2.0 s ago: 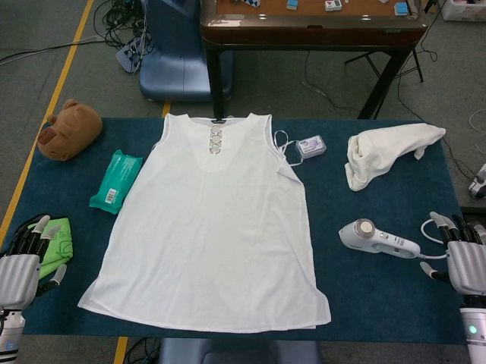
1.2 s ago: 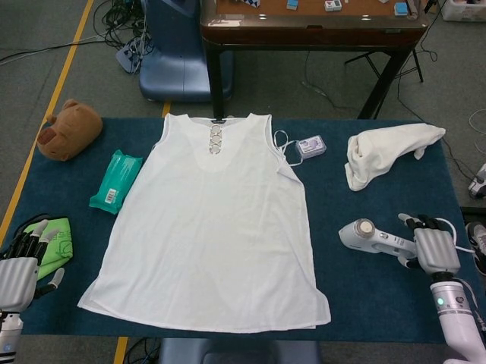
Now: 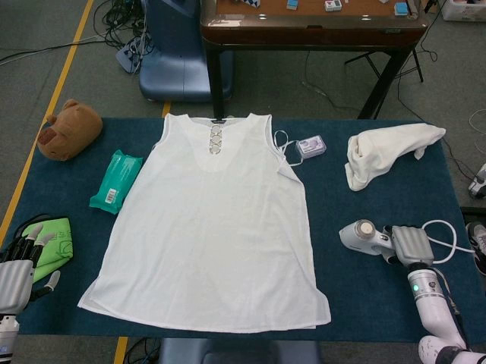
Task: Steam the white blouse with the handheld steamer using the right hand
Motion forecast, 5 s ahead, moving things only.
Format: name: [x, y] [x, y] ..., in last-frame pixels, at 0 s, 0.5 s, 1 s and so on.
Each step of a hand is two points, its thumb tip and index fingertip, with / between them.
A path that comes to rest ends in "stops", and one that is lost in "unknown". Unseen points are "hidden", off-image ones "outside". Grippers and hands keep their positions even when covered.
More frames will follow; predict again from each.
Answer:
white handheld steamer: [377, 241] [380, 240] [377, 237] [371, 232] [351, 230] [313, 233] [281, 235] [259, 236] [251, 236] [249, 239] [241, 246]
left robot hand: [58, 272]/[42, 225] [60, 272]/[43, 226] [59, 273]/[43, 226] [58, 271]/[43, 224] [58, 270]/[41, 221] [65, 269]/[53, 221] [111, 284]/[109, 234] [148, 298]/[152, 249] [163, 306]/[170, 259] [167, 306]/[173, 261] [167, 309]/[174, 263]
right robot hand: [386, 258]/[384, 231] [391, 257]/[388, 232] [387, 252]/[384, 227] [378, 244]/[377, 223] [360, 241]/[357, 221] [327, 244]/[317, 221] [293, 243]/[283, 221] [269, 241]/[259, 221] [260, 240]/[249, 222] [257, 242]/[246, 225] [250, 249]/[239, 232]

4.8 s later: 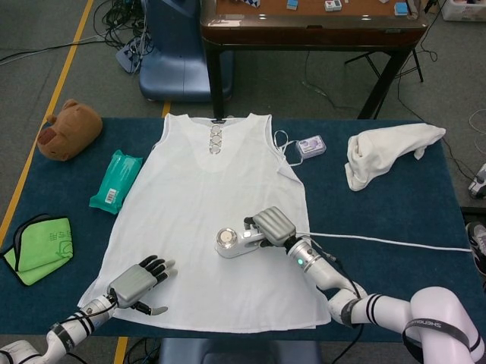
white handheld steamer: [247, 240] [232, 256] [230, 255] [232, 255] [241, 268] [262, 266] [272, 258] [264, 258] [263, 275] [277, 278] [306, 252]
right robot hand: [255, 244]/[245, 227] [243, 257]/[231, 241] [241, 257]/[228, 240] [243, 256]/[230, 240] [255, 268]/[241, 252] [275, 268]/[261, 251] [284, 260]/[271, 243] [275, 261]/[263, 244] [277, 277]/[263, 260] [291, 281]/[276, 264] [319, 260]/[307, 240]

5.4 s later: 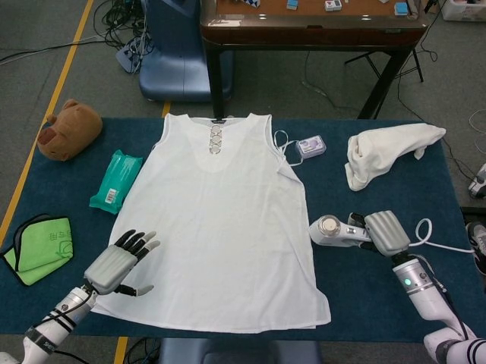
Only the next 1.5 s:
white handheld steamer: [348, 234] [361, 236] [364, 239] [364, 240]
left robot hand: [153, 287]/[155, 233] [138, 277]/[134, 223] [128, 272]/[120, 217] [121, 268]/[110, 214]
right robot hand: [357, 245]/[349, 222] [371, 248]/[363, 222] [377, 251]/[365, 210] [382, 254]/[372, 205]

